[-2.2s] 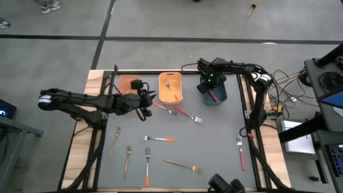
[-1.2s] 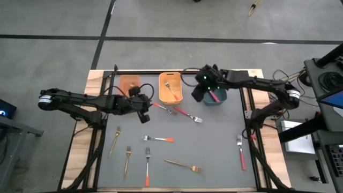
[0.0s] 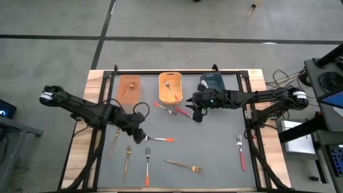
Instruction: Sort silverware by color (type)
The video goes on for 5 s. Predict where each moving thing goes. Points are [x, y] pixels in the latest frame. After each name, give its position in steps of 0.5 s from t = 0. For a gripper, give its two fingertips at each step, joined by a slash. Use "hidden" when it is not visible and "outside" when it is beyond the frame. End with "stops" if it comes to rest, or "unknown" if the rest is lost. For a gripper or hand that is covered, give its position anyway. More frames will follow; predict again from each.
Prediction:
gold fork: [127, 161] [127, 161] [127, 161] [127, 161] [127, 161] [127, 161] [126, 161] hidden hidden [130, 123] [128, 103]
robot's left gripper: [143, 137]/[144, 138] [133, 151]/[135, 152] [123, 163]/[125, 164] [125, 159]/[129, 161] [125, 159]/[129, 161] [125, 159]/[127, 160] [126, 160]/[127, 160] [128, 157]/[128, 157] [131, 143]/[131, 143] [134, 117]/[134, 117] [130, 100]/[130, 100]
robot's right gripper: [185, 105]/[186, 101] [185, 105]/[186, 101] [183, 103]/[184, 99] [183, 100]/[183, 96] [182, 98]/[183, 94] [182, 97]/[183, 93] [182, 97]/[183, 93] [183, 98]/[183, 94] [183, 99]/[184, 94] [185, 100]/[186, 96] [186, 101]/[187, 97]

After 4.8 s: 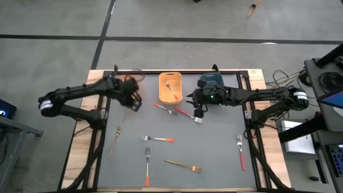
gold fork: [129, 109] [126, 95] [123, 94] [120, 93] [119, 91] [121, 91] [122, 90] [124, 90] [125, 91] stops
robot's left gripper: [132, 105]/[132, 105] [129, 93]/[129, 93] [127, 91]/[127, 91] [121, 89]/[121, 89] [123, 90]/[123, 90] [126, 87]/[126, 87] [126, 89]/[126, 89] [127, 88]/[127, 88] [129, 89]/[129, 89] stops

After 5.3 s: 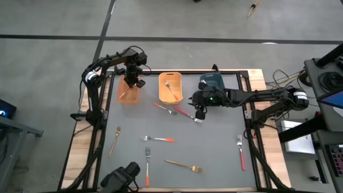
robot's left gripper: [131, 88]/[131, 88] [131, 88]/[131, 88] [130, 87]/[131, 88] [131, 82]/[134, 84] [143, 77]/[145, 79] [155, 92]/[156, 95] [162, 93]/[163, 96] [165, 90]/[165, 94] stops
robot's right gripper: [188, 103]/[189, 99] [188, 103]/[189, 99] [188, 103]/[189, 99] [188, 103]/[189, 99] [188, 103]/[189, 100] [191, 109]/[193, 106] [195, 124]/[197, 122] [211, 141]/[214, 139] [233, 150]/[235, 149] [239, 150]/[243, 148] [238, 152]/[242, 150]

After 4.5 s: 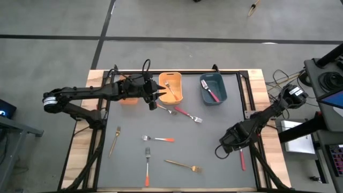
pink-handled fork: [241, 153] [239, 153] [237, 153] [235, 154] [225, 153] [212, 144] [201, 130] [190, 116] hidden hidden hidden
robot's left gripper: [166, 89]/[166, 93] [166, 89]/[166, 92] [166, 89]/[167, 92] [166, 89]/[167, 92] [166, 88]/[167, 91] [167, 86]/[167, 89] [165, 85]/[165, 88] [163, 86]/[163, 89] [158, 84]/[159, 88] [154, 83]/[155, 86] [156, 89]/[157, 92]
robot's right gripper: [239, 150]/[243, 148] [238, 152]/[242, 150] [234, 152]/[237, 151] [234, 151]/[234, 151] [225, 153]/[225, 153] [206, 136]/[206, 136] [194, 117]/[194, 117] [183, 104]/[183, 104] [168, 87]/[168, 87] [166, 84]/[166, 84] [166, 97]/[166, 96]

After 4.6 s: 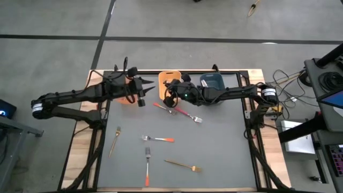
pink-handled fork: hidden hidden hidden hidden [204, 81] [211, 88] [216, 91] [215, 92] [215, 92] [213, 93] [212, 94]
robot's left gripper: [154, 83]/[155, 86] [157, 89]/[157, 92] [158, 86]/[159, 89] [156, 80]/[157, 84] [154, 80]/[155, 84] [151, 77]/[153, 80] stops
robot's right gripper: [166, 85]/[166, 85] [167, 98]/[167, 98] [179, 97]/[179, 97] [191, 77]/[191, 77] [200, 78]/[200, 78] [207, 87]/[207, 87] [214, 88]/[214, 88] [211, 88]/[211, 88] [211, 89]/[211, 89] [211, 87]/[211, 87] [208, 78]/[208, 78]

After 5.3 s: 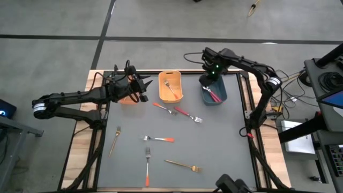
robot's left gripper: [151, 76]/[152, 80] [151, 76]/[152, 80] [151, 76]/[152, 80] [151, 76]/[152, 80] [151, 76]/[152, 80] [151, 76]/[152, 80] [151, 76]/[152, 80] [151, 76]/[152, 80] [151, 76]/[152, 80] [148, 82]/[150, 85] [151, 94]/[152, 97]
robot's right gripper: [210, 84]/[210, 84] [208, 91]/[211, 89] [208, 92]/[212, 89] [208, 92]/[210, 90] [209, 90]/[210, 90] [213, 91]/[213, 90] [211, 90]/[212, 89] [210, 90]/[212, 88] [207, 86]/[210, 84] [199, 84]/[201, 81] [190, 93]/[191, 90]

